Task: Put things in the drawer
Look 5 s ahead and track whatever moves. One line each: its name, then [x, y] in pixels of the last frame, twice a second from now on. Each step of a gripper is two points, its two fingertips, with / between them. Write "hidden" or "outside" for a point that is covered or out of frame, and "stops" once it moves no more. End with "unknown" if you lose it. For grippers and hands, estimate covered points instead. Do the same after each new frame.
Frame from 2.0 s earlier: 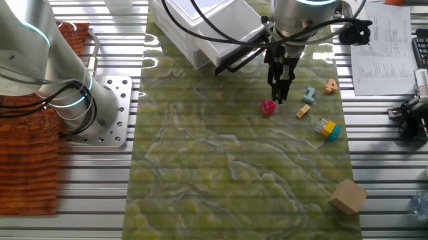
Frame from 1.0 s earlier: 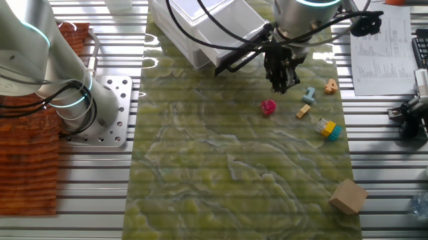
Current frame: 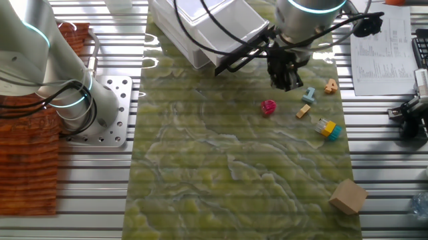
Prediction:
gripper: [277, 85]/[277, 85] [278, 93]/[278, 93] [278, 93]/[278, 93] [275, 98]/[276, 100] [272, 93]/[279, 105] [271, 96]/[277, 107] [271, 94]/[279, 109] [271, 94]/[278, 109] [271, 94]/[278, 109] [271, 94]/[278, 109] [272, 88]/[281, 105]

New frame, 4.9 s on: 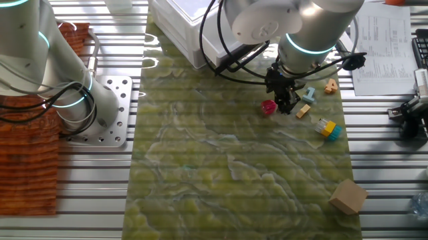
translucent red toy block: [268, 107] [268, 107] [268, 107] [268, 107] [268, 107] [268, 107] [268, 107] [268, 107] [268, 107] [272, 103] [275, 95]
gripper: [272, 93]/[279, 108] [272, 89]/[279, 106] [271, 93]/[277, 107] [270, 98]/[275, 109] [268, 96]/[275, 114] [267, 97]/[274, 114] [267, 102]/[271, 113] [266, 102]/[270, 114] [266, 103]/[269, 113] [270, 100]/[275, 110] [274, 88]/[279, 98]

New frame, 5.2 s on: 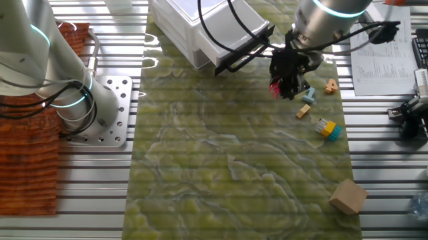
translucent red toy block: [276, 90] [275, 90] [271, 84] [266, 76] [261, 69] [259, 60] [250, 42] [244, 31] [241, 27] [238, 24] [230, 43]
gripper: [274, 85]/[279, 95] [273, 86]/[279, 96] [271, 82]/[277, 91] [262, 70]/[268, 80] [258, 66]/[265, 75] [257, 63]/[265, 71] [246, 34]/[254, 43] [239, 25]/[245, 34] [236, 20]/[240, 30] stops

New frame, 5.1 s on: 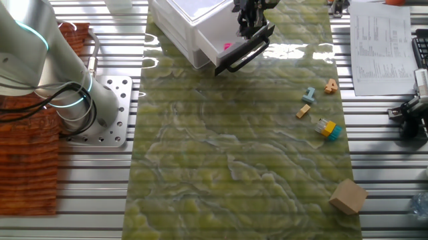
translucent red toy block: [228, 48] [223, 49] [223, 49] [223, 49] [223, 49] [223, 49] [223, 49] [223, 49] [221, 48] [217, 45] [214, 41]
white drawer with black handle: [232, 36] [232, 36] [232, 36] [232, 36] [232, 36] [232, 36] [232, 36] [232, 36] [230, 35] [226, 32] [223, 29]
gripper: [235, 16]/[238, 32] [236, 17]/[242, 37] [249, 38]/[252, 44] [267, 62]/[267, 62] [259, 64]/[259, 64] [249, 65]/[249, 65] [244, 57]/[244, 57] [241, 57]/[241, 57] [239, 54]/[239, 54] [237, 48]/[237, 48] [233, 43]/[233, 43]

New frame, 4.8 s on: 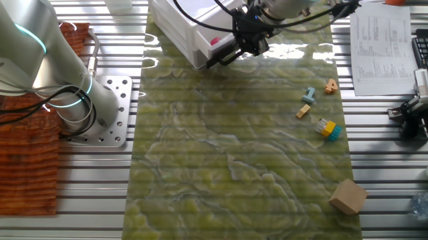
translucent red toy block: [215, 43] [212, 39] [210, 37] [210, 37] [210, 37] [210, 37] [210, 37] [210, 37] [209, 36] [206, 32] hidden
white drawer with black handle: [224, 30] [221, 27] [219, 25] [219, 25] [219, 25] [219, 25] [219, 25] [219, 25] [218, 24] [215, 21] [210, 17]
gripper: [235, 45]/[235, 45] [231, 40]/[231, 40] [231, 40]/[231, 40] [231, 40]/[231, 40] [231, 40]/[231, 40] [231, 40]/[231, 40] [231, 40]/[231, 40] [231, 41]/[231, 41] [230, 39]/[230, 39] [225, 34]/[225, 34] [221, 28]/[221, 28]

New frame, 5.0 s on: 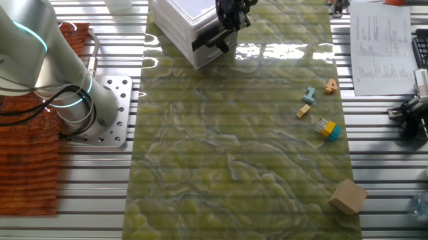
gripper: [221, 28]/[221, 28] [217, 26]/[217, 26] [216, 26]/[216, 26] [216, 25]/[216, 25] [215, 22]/[215, 22] [213, 19]/[213, 19] [213, 18]/[213, 18] [216, 23]/[216, 23] [221, 32]/[221, 32] [222, 36]/[222, 36] [224, 31]/[224, 31]

